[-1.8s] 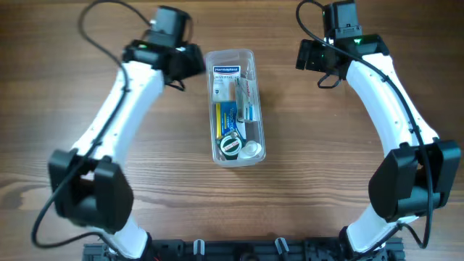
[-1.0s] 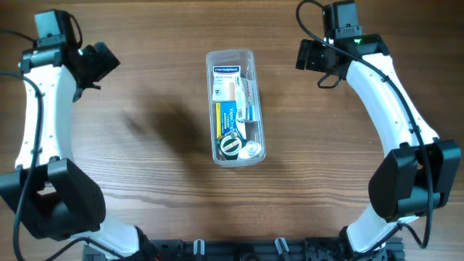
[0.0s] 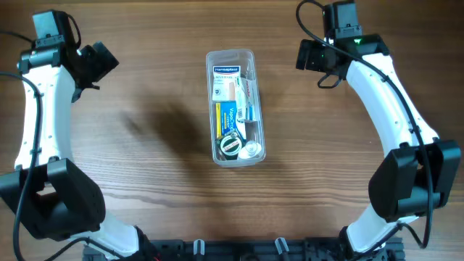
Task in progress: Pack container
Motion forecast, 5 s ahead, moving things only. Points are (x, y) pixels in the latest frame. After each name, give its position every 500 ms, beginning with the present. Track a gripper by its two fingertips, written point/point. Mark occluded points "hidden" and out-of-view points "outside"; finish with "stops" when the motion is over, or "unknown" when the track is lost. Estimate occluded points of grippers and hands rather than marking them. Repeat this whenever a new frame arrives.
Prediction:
right gripper: (301, 57)/(346, 58) (301, 57)/(346, 58) (297, 73)/(349, 73) (402, 146)/(457, 128) (372, 141)/(423, 126) (343, 137)/(389, 124) (319, 134)/(361, 124) (316, 136)/(358, 127) stops

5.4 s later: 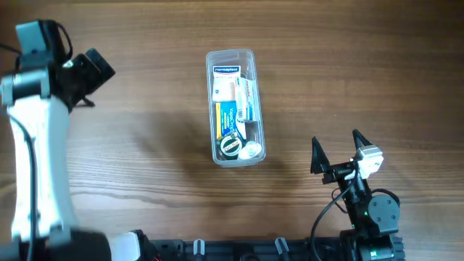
left gripper: (58, 65)/(102, 58) (82, 117)/(125, 111) (102, 133)/(141, 125) (117, 142)/(153, 134) (118, 138)/(158, 136) (122, 136)/(164, 139) (117, 136)/(160, 137) stops

